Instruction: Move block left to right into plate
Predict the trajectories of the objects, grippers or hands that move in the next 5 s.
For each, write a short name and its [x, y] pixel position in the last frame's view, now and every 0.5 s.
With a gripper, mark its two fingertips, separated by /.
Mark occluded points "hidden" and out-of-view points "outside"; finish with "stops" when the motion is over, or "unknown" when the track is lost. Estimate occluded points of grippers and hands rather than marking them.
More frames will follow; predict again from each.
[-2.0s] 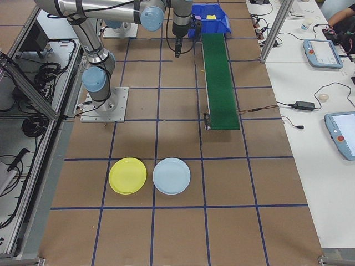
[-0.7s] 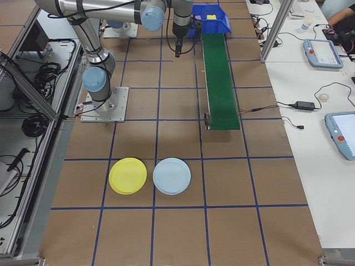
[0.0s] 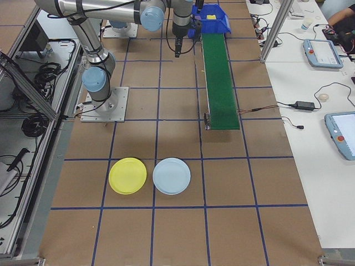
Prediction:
left gripper: [177, 57]/[178, 53] [177, 57]/[178, 53] [177, 57]/[178, 53] [178, 57]/[179, 53] [183, 58]/[184, 53] [189, 58]/[189, 54] [194, 59]/[195, 54] [205, 61]/[205, 56] [215, 63]/[215, 58] [219, 65]/[219, 60] [219, 66]/[218, 61]
right gripper: [199, 13]/[199, 9] [201, 13]/[201, 9] [204, 12]/[204, 8] [206, 13]/[206, 9] [208, 21]/[208, 17] [210, 30]/[210, 26] [212, 37]/[212, 33] [213, 28]/[213, 24] [215, 20]/[215, 16] stops

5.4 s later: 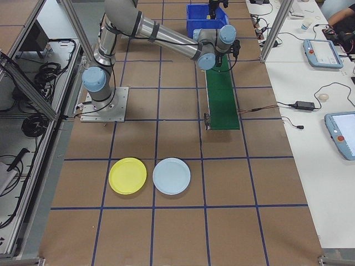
purple block: hidden hidden hidden hidden [217, 67] [216, 79] [213, 94] [207, 112] [189, 136] [171, 160] [169, 167]
yellow block: [211, 18] [213, 12] [214, 14] [214, 21] [214, 28] [214, 32] [214, 34] [214, 37] [215, 40] [215, 42] [215, 45]
left gripper: [219, 66]/[218, 62] [218, 67]/[217, 62] [217, 68]/[217, 63] [216, 70]/[216, 65] [215, 72]/[215, 66] [215, 85]/[214, 78] [214, 101]/[212, 94] [210, 119]/[206, 111] [194, 144]/[189, 136] [177, 170]/[172, 161] [185, 161]/[181, 152]
right gripper: [212, 19]/[212, 16] [213, 14]/[213, 10] [213, 16]/[213, 12] [213, 24]/[213, 19] [213, 31]/[213, 27] [213, 33]/[213, 29] [213, 33]/[213, 29] [214, 33]/[214, 29] outside outside outside

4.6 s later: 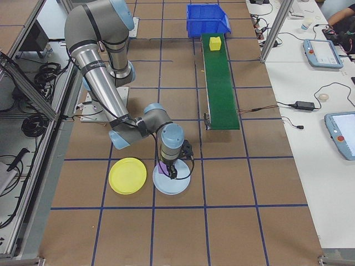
purple block: [165, 167] [170, 167] [174, 167] stops
yellow block: [215, 43] [216, 46] [216, 49] [216, 53] [217, 57] [217, 61] [218, 65] [218, 69] [219, 74] [222, 78] [219, 87]
left gripper: [172, 177]/[166, 168] [191, 154]/[186, 146] [207, 129]/[204, 122] [217, 101]/[215, 94] [226, 74]/[226, 68] [222, 74]/[222, 68] [220, 75]/[219, 68] [219, 77]/[219, 71] [218, 80]/[218, 73] [222, 84]/[221, 77] [220, 94]/[219, 87]

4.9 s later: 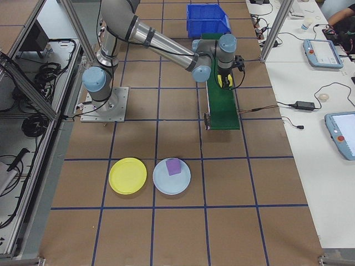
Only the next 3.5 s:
yellow block: [225, 81] [188, 127] [153, 161] [128, 167] stops
left gripper: [226, 87]/[224, 80] [188, 134]/[187, 126] [152, 170]/[152, 161] [128, 179]/[130, 168] [144, 171]/[145, 162] [158, 148]/[159, 140] [171, 108]/[172, 101] [184, 68]/[185, 63]

